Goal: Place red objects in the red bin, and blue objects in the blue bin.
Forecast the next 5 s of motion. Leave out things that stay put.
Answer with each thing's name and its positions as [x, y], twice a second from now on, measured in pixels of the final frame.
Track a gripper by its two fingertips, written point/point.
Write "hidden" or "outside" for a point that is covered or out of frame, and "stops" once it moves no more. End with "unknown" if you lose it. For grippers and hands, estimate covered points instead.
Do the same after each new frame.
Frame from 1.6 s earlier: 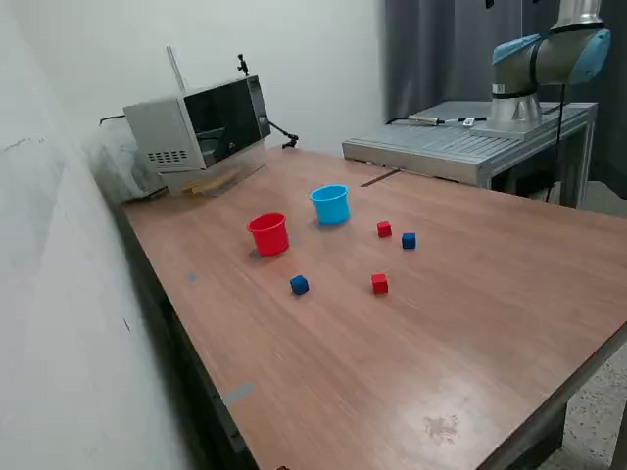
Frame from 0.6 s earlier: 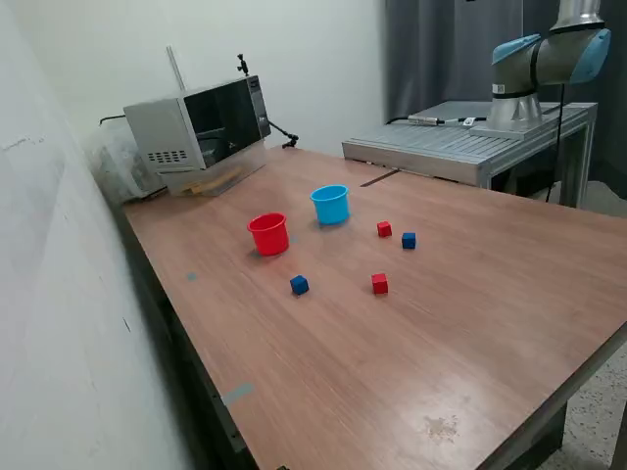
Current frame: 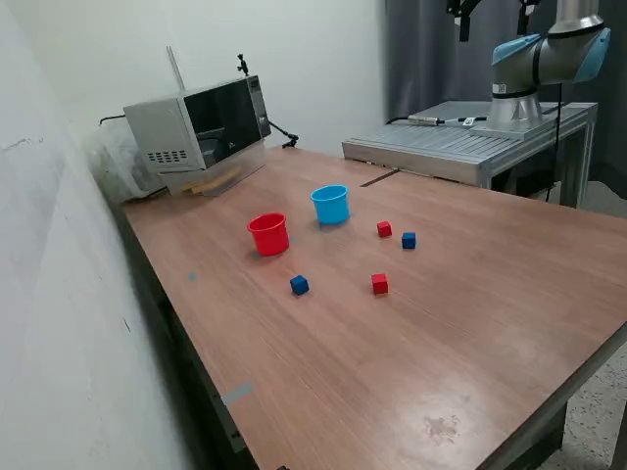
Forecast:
gripper: [467, 40]/[519, 33] [451, 96]/[507, 93] [417, 173]/[465, 173] [407, 204]/[453, 204] [400, 219]/[444, 220] [393, 225]/[436, 225] [394, 228]/[436, 227] [397, 230]/[440, 228] [394, 235]/[436, 233] [403, 239]/[419, 238] [411, 241]/[411, 241]

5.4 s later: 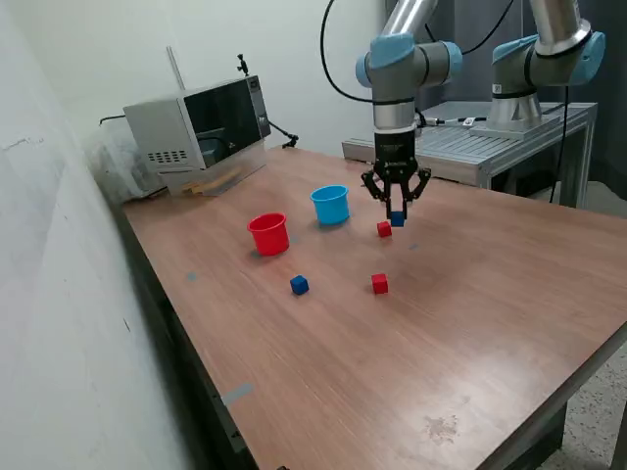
blue cube: [397, 218] [347, 190] [321, 176] hidden hidden hidden hidden hidden hidden hidden hidden
gripper: [398, 219]/[398, 219] [347, 184]/[347, 184] [317, 175]/[317, 175] [318, 174]/[318, 174] [319, 174]/[319, 174] [316, 146]/[345, 149] [355, 89]/[389, 89] [341, 103]/[372, 104] [308, 177]/[336, 185] [306, 238]/[335, 252] [302, 259]/[332, 274]

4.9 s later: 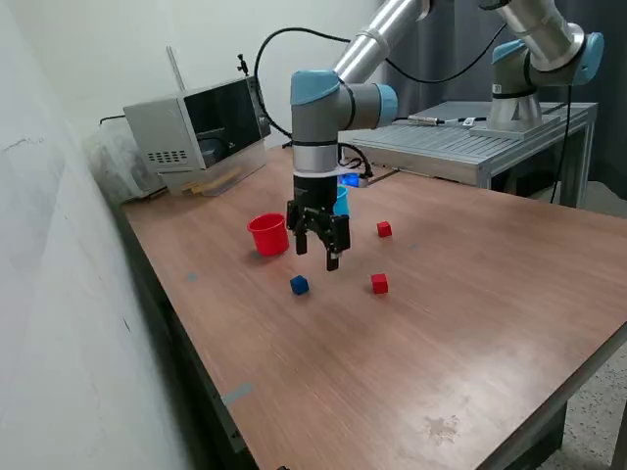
blue cube: [299, 285] [299, 285] [299, 285] [299, 285] [299, 285] [297, 262] [294, 234] [307, 186] [309, 173] hidden hidden
gripper: [303, 256]/[332, 271] [297, 268]/[326, 283] [290, 270]/[319, 285] [283, 271]/[311, 287] [283, 274]/[310, 289] [297, 288]/[297, 288] [291, 260]/[291, 260] [310, 191]/[310, 191] [315, 174]/[315, 174] [316, 173]/[316, 173] [316, 168]/[327, 174]

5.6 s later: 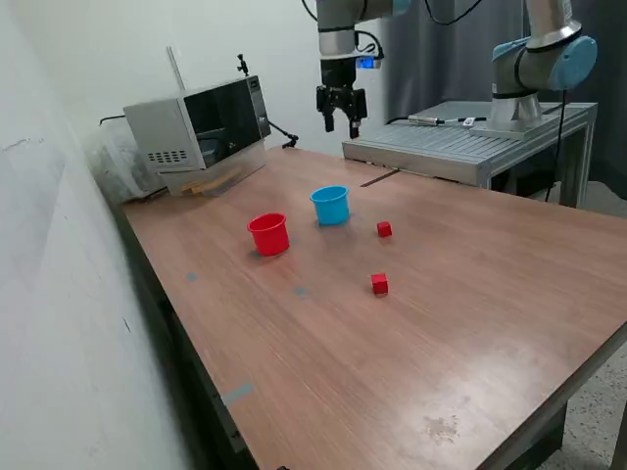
red cube: [384, 229] [384, 229] [384, 229] [384, 229] [384, 229] [384, 229] [384, 229] [384, 229] [384, 229] [379, 216] [368, 182]
gripper: [332, 132]/[354, 137] [374, 110]/[399, 115] [385, 143]/[407, 151] [369, 194]/[388, 207] [363, 205]/[378, 219] [375, 208]/[387, 223] [378, 211]/[391, 226] [379, 214]/[393, 228] [380, 217]/[393, 231] [388, 230]/[388, 230] [375, 188]/[375, 188]

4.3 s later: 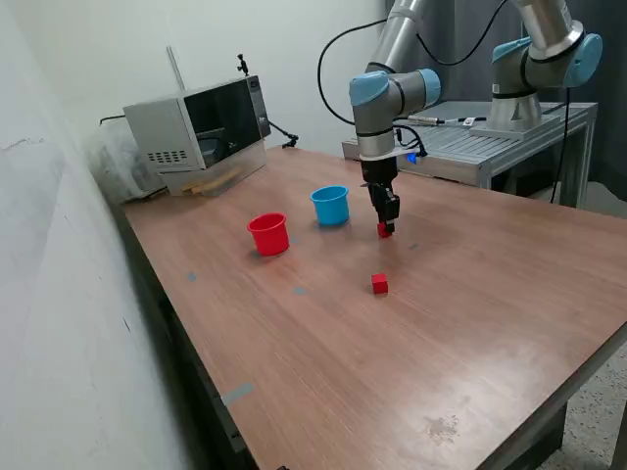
red cube: [384, 229] [372, 195] [346, 179] [298, 188] [265, 201] hidden hidden hidden hidden hidden hidden
gripper: [388, 230]/[388, 230] [382, 211]/[382, 211] [355, 166]/[355, 166] [295, 178]/[295, 178] [266, 202]/[266, 202] [266, 209]/[266, 209] [271, 178]/[277, 191] [327, 157]/[360, 161] [402, 152]/[444, 154] [396, 175]/[425, 188] [370, 239]/[386, 264]

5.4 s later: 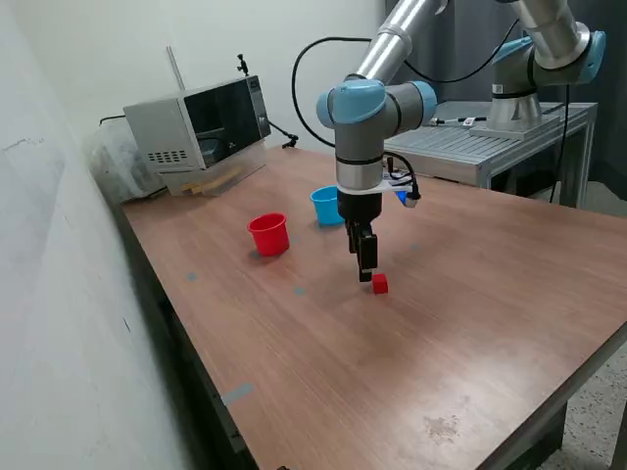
red cube: [379, 283] [382, 283] [385, 282] [386, 282] [386, 282] [386, 282] [386, 282] [386, 280] [370, 262] [331, 225] [292, 189]
gripper: [357, 254]/[367, 281] [367, 261]/[379, 288] [374, 263]/[389, 290] [383, 265]/[405, 292] [379, 266]/[409, 289] [376, 267]/[408, 288] [375, 268]/[408, 289] [390, 284]/[390, 284] [385, 262]/[385, 262] [370, 187]/[370, 187] [300, 181]/[300, 181]

